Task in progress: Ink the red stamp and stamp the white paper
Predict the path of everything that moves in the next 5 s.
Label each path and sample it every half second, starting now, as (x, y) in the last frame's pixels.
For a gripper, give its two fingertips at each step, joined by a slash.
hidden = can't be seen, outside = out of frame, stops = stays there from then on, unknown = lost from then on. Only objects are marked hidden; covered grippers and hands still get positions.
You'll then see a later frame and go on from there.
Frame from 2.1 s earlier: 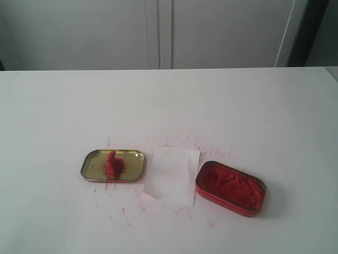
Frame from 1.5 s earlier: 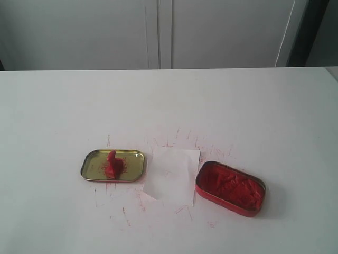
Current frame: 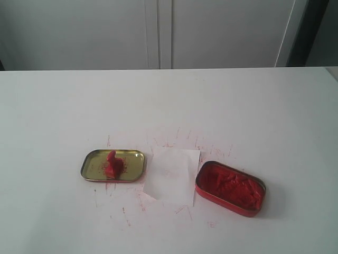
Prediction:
robot's left gripper: outside outside outside outside (9, 132)/(11, 132) (74, 132)/(76, 132) (108, 141)/(110, 142) (102, 148)/(126, 151) (107, 157)/(128, 160) (106, 156)/(125, 158) (107, 160)/(124, 162)

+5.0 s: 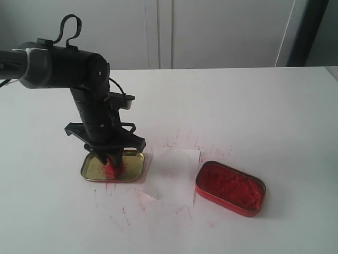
red stamp: (114, 165) (114, 162) (122, 151) (164, 145) (196, 150) (217, 165) (229, 178) (226, 183) (223, 181) stops
robot's left gripper: (107, 160)/(124, 162) (112, 160)/(120, 161) (115, 147)/(123, 148) (162, 137)/(171, 140) (192, 139)/(201, 144) (204, 153)/(212, 159) (234, 172)/(242, 179) (231, 180)/(238, 186) (228, 175)/(235, 182) (226, 180)/(233, 187) (225, 183)/(232, 190)

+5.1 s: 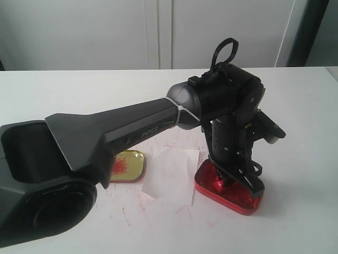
red stamp: (223, 181) (223, 181) (221, 176) (219, 170) (218, 168) (215, 171) (216, 172) (217, 171) (217, 171) (218, 166) (217, 170)
red ink paste tin: (229, 186) (229, 186) (227, 181) (225, 176) (223, 173) (220, 176) (221, 177) (222, 177) (221, 177) (222, 172) (221, 176)
robot's left gripper: (225, 183)/(232, 190) (226, 181)/(232, 188) (226, 176)/(232, 183) (223, 169)/(229, 175) (225, 162)/(232, 169) (221, 165)/(227, 172) (224, 166)/(229, 174) (222, 164)/(227, 172) (224, 167)/(229, 175) (225, 162)/(230, 170) (224, 166)/(230, 174)

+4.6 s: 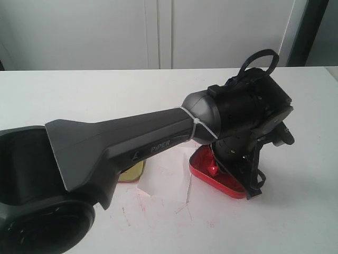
red stamp: (219, 165) (217, 171) (218, 171) (212, 154) (206, 139) (199, 127) (192, 115) (182, 122) (165, 130) (155, 151) (161, 161)
red ink paste tin: (223, 170) (221, 177) stops
robot's left gripper: (225, 160)/(231, 168) (223, 167)/(229, 175) (225, 166)/(231, 174) (231, 144)/(237, 152) (206, 133)/(213, 139) (196, 125)/(203, 129) (192, 111)/(200, 114) (183, 115)/(191, 118) (165, 123)/(173, 127) (153, 144)/(161, 149) (163, 155)/(170, 159)

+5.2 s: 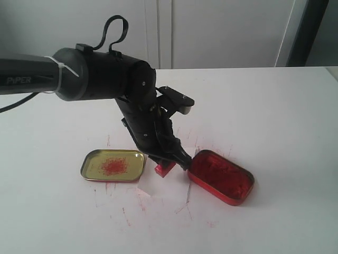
robot's left gripper: (165, 158)/(172, 162) (163, 163)/(170, 167) (161, 168)/(168, 172) (160, 171)/(167, 176) (160, 172)/(167, 177) (160, 172)/(167, 177) (160, 172)/(167, 177) (160, 172)/(167, 177) (162, 172)/(169, 176) stops

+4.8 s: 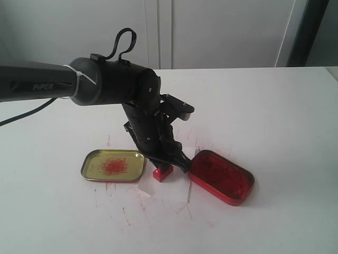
red stamp: (162, 169) (163, 169) (164, 169) (167, 170) (168, 170) (179, 173) (172, 153) (164, 134) (158, 112) (146, 113) (137, 124)
white paper: (167, 173) (167, 173) (169, 173) (172, 173) (174, 173) (183, 173) stops
robot's left gripper: (163, 173)/(170, 176) (164, 173)/(170, 176) (165, 173)/(172, 176) (170, 167)/(177, 170) (170, 166)/(178, 169) (179, 169)/(187, 171) (162, 146)/(169, 147) (159, 130)/(165, 129) (159, 111)/(163, 108) (142, 104)/(147, 101) (134, 122)/(139, 119)

